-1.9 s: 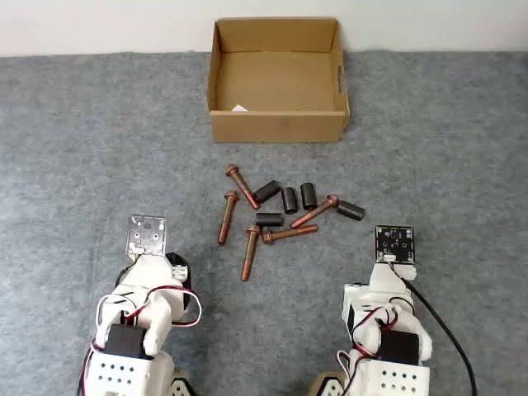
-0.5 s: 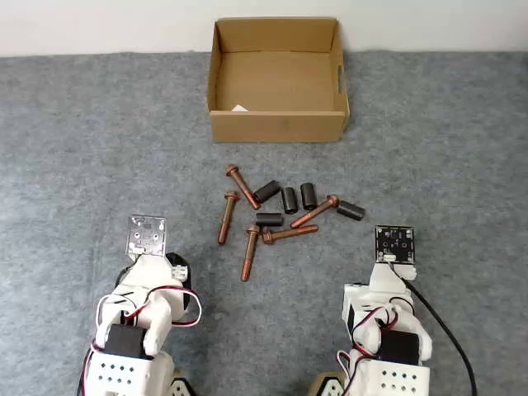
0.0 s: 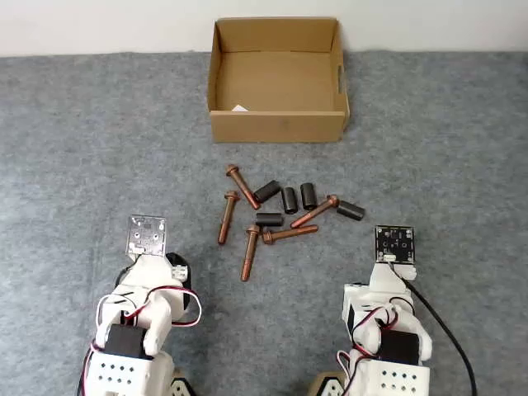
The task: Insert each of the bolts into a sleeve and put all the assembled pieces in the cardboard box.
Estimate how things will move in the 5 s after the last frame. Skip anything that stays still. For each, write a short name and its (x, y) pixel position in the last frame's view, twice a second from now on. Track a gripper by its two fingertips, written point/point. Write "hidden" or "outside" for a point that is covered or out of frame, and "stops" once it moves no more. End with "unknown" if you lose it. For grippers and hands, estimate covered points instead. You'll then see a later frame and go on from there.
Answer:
left gripper: (167, 257)/(174, 256) (167, 257)/(174, 256) (167, 257)/(174, 256) (167, 257)/(174, 256) (167, 257)/(174, 256) (167, 257)/(174, 256) (167, 257)/(174, 256) (167, 257)/(174, 256) (167, 251)/(174, 250) (167, 237)/(173, 237) (167, 223)/(174, 224)
right gripper: (363, 288)/(370, 288) (363, 288)/(370, 288) (374, 267)/(383, 265) (378, 243)/(389, 236) (363, 223)/(377, 208) (347, 218)/(362, 198) (342, 219)/(355, 200) (348, 225)/(357, 210) (368, 245)/(380, 234) (398, 273)/(415, 273) (412, 285)/(431, 289)

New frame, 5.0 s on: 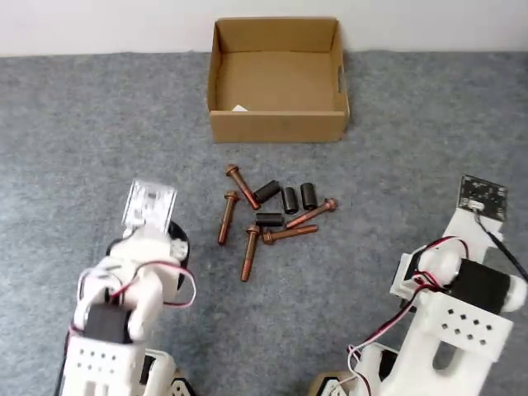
black sleeve: hidden hidden hidden hidden hidden hidden hidden (393, 257) (364, 244) (295, 241) (252, 233)
copper bolt: (228, 217) (228, 217) (228, 217) (228, 217) (225, 215) (220, 213) (215, 210) (204, 185) (195, 175) (200, 179) (221, 193)
left gripper: (167, 223)/(174, 224) (191, 218)/(207, 225) (205, 210)/(225, 219) (212, 200)/(233, 208) (215, 195)/(235, 202) (215, 195)/(231, 201) (216, 195)/(228, 199) (200, 172)/(212, 173) (185, 166)/(201, 167) (187, 170)/(205, 168) (207, 181)/(226, 179)
right gripper: (412, 285)/(431, 289) (412, 285)/(431, 289) (412, 285)/(431, 289) (412, 285)/(431, 289) (410, 284)/(429, 288) (405, 284)/(424, 287) (401, 283)/(420, 286) (384, 261)/(406, 263) (350, 243)/(376, 242) (281, 244)/(308, 234) (237, 235)/(263, 220)

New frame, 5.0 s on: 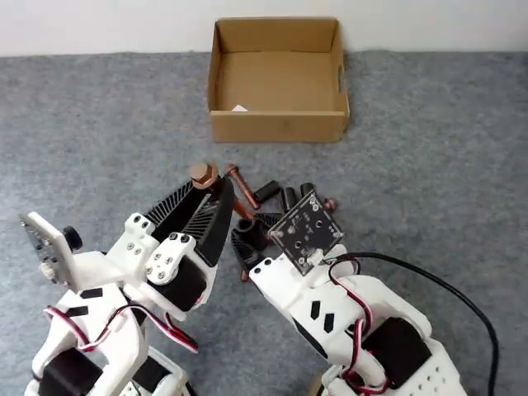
black sleeve: (252, 233) (256, 228) (261, 227) (260, 229) (263, 228) (313, 205) hidden hidden hidden hidden hidden
copper bolt: (221, 193) (221, 194) (236, 205) (254, 223) (264, 230) (313, 206) hidden (287, 65) hidden hidden hidden
left gripper: (207, 181)/(226, 179) (206, 182)/(224, 179) (221, 192)/(239, 191) (232, 205)/(257, 211) (222, 203)/(253, 231) (178, 199)/(191, 210) (168, 229)/(175, 230) (167, 236)/(174, 236) stops
right gripper: (237, 235)/(263, 220) (241, 231)/(267, 215) (246, 231)/(270, 212) (247, 233)/(269, 214) (250, 232)/(273, 213) (300, 206)/(325, 198) (301, 111)/(322, 107) (282, 70)/(300, 67) (281, 86)/(299, 83) (282, 95)/(304, 91) (284, 103)/(309, 99)

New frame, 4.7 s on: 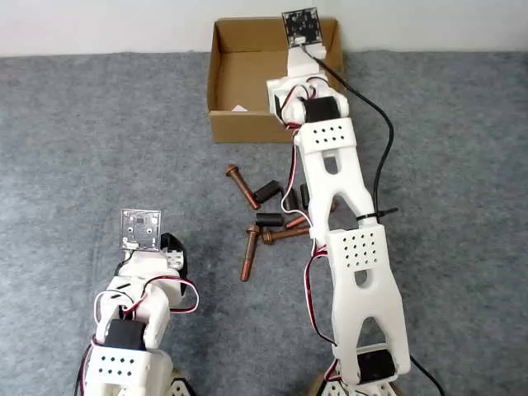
black sleeve: (309, 196) (309, 196) (309, 196) (309, 196) (308, 196) (307, 196) hidden hidden hidden (383, 266) (383, 266)
left gripper: (164, 236)/(171, 236) (164, 236)/(171, 236) (164, 236)/(171, 236) (164, 236)/(171, 236) (164, 236)/(171, 236) (164, 236)/(171, 236) (164, 236)/(171, 236) (164, 233)/(170, 233) (172, 221)/(180, 222) (222, 207)/(233, 212) (279, 197)/(294, 208)
right gripper: (282, 94)/(307, 90) (286, 109)/(311, 105) (288, 131)/(313, 126) (288, 175)/(313, 170) (296, 203)/(319, 199) (299, 195)/(315, 193) (306, 176)/(323, 174) (342, 206)/(361, 208) (374, 253)/(394, 259) (369, 264)/(391, 274) (369, 266)/(391, 277)

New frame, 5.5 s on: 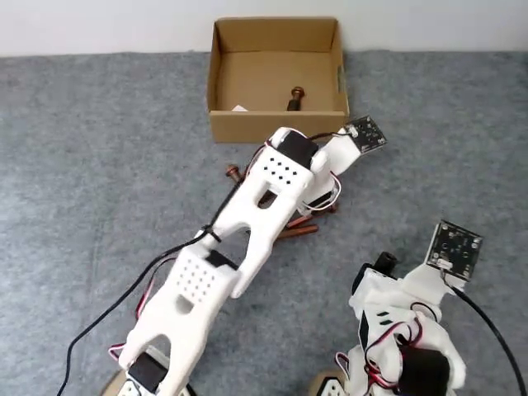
black sleeve: (384, 266) (383, 266) (383, 266) (383, 266) (383, 266) (378, 264) (353, 259) (318, 257) (285, 254) stops
copper bolt: (312, 214) hidden hidden hidden hidden (308, 190) (289, 177) (265, 185) (252, 196) (261, 204) (270, 211)
left gripper: (307, 194)/(321, 209) (312, 201)/(323, 215) (316, 204)/(323, 215) (317, 204)/(323, 214) (321, 194)/(328, 202) (312, 177)/(322, 184) (283, 168)/(299, 174) (255, 177)/(273, 183) (238, 190)/(256, 193) (248, 198)/(264, 202) (257, 206)/(273, 210)
right gripper: (369, 266)/(391, 277) (369, 266)/(391, 277) (369, 266)/(391, 277) (369, 266)/(391, 277) (369, 266)/(391, 277) (364, 265)/(387, 275) (339, 261)/(364, 264) (305, 261)/(329, 258) (274, 259)/(296, 250) (273, 258)/(295, 248) (273, 258)/(294, 245)

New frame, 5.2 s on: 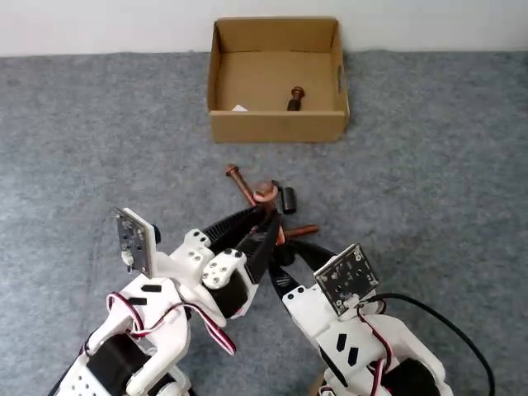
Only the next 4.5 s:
black sleeve: (284, 252) (284, 252) (284, 252) (293, 248) (316, 227) (326, 177) (301, 94) (288, 78) hidden hidden
copper bolt: (273, 214) (278, 228) (283, 242) (294, 247) (317, 228) (326, 180) (302, 96) (289, 80) (284, 91) (280, 105)
left gripper: (261, 210)/(276, 214) (258, 212)/(283, 226) (256, 215)/(290, 239) (240, 208)/(275, 230) (197, 204)/(218, 209) (167, 232)/(175, 232) (156, 241)/(164, 240) (152, 241)/(160, 240) stops
right gripper: (272, 257)/(294, 244) (273, 258)/(295, 244) (274, 258)/(296, 244) (282, 253)/(304, 240) (305, 230)/(328, 223) (312, 182)/(337, 181) (289, 101)/(312, 96) (279, 85)/(298, 80) (276, 93)/(295, 87) (273, 101)/(295, 95)

